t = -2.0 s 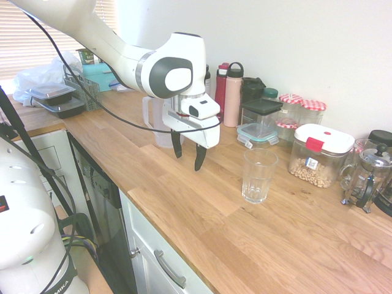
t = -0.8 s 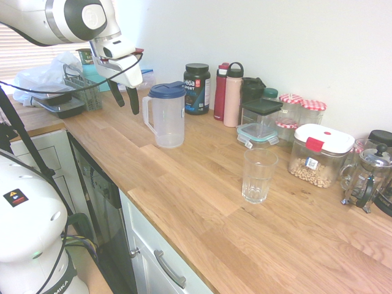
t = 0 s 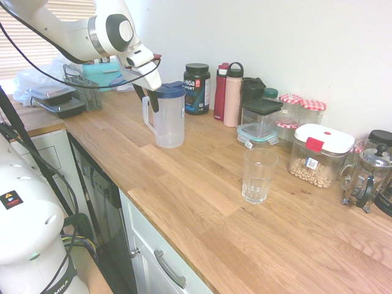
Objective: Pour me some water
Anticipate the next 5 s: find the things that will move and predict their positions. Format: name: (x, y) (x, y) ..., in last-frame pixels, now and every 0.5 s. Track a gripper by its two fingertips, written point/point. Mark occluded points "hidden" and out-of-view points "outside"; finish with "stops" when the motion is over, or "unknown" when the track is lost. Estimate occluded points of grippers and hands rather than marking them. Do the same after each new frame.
clear plastic pitcher with blue lid: (167, 115) (167, 115) (165, 115) (156, 104) (146, 90) (152, 97) (174, 112) (205, 138) (248, 162) (287, 169) (301, 176)
gripper: (157, 108)/(147, 103) (154, 112)/(149, 109) (150, 113)/(149, 112) (144, 101)/(143, 100) (132, 84)/(130, 83) (135, 89)/(132, 89) (162, 105)/(158, 104) (205, 131)/(200, 130) (250, 150)/(245, 149) (313, 156)/(308, 156) (312, 143)/(308, 143)

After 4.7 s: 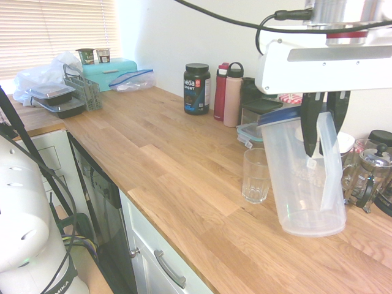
clear plastic pitcher with blue lid: (304, 171) (299, 181) (299, 178) (296, 177) (293, 180) (311, 181) (307, 193) (276, 186) (245, 160) (214, 129) (187, 104)
gripper: (317, 148)/(313, 149) (307, 151)/(303, 152) (300, 144)/(296, 145) (295, 146)/(291, 147) (294, 149)/(291, 150) (312, 157)/(307, 157) (308, 179)/(303, 177) (275, 170)/(271, 168) (188, 130)/(184, 129) (170, 100)/(168, 99) (174, 97)/(172, 96)

